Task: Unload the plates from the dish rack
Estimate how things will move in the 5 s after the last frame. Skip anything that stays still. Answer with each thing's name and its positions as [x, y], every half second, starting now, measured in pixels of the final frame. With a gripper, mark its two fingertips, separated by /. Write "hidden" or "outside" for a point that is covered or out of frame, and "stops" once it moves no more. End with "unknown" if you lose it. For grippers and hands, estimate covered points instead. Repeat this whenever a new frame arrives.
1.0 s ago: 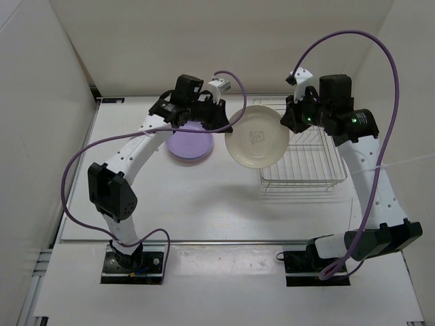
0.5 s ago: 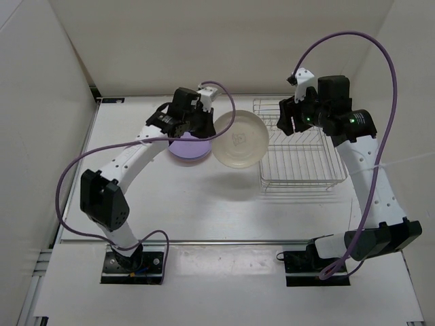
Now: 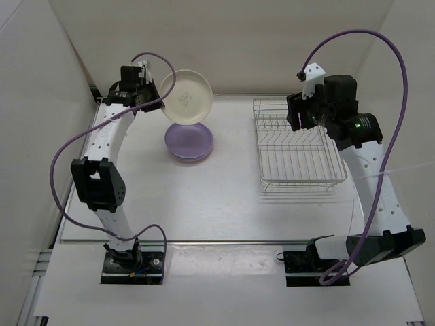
cream plate: [186, 97] [187, 122] [188, 128] [188, 132] [185, 134] [187, 137] stops
robot's left gripper: [164, 106]/[164, 105] [166, 131]/[167, 130] [168, 136]/[169, 136] [169, 140]/[169, 140] [166, 143]/[166, 143] [165, 144]/[169, 142] [165, 145]/[169, 142] [161, 139]/[168, 135] [112, 131]/[132, 124] [99, 147]/[123, 142] [97, 148]/[122, 143]
robot's right gripper: [288, 117]/[304, 111] [292, 116]/[309, 109] [294, 115]/[312, 109] [294, 115]/[312, 109] [294, 115]/[312, 109] [294, 115]/[312, 109] [294, 115]/[314, 108] [296, 118]/[322, 110] [320, 126]/[347, 128] [335, 133]/[365, 137] [337, 142]/[367, 147]

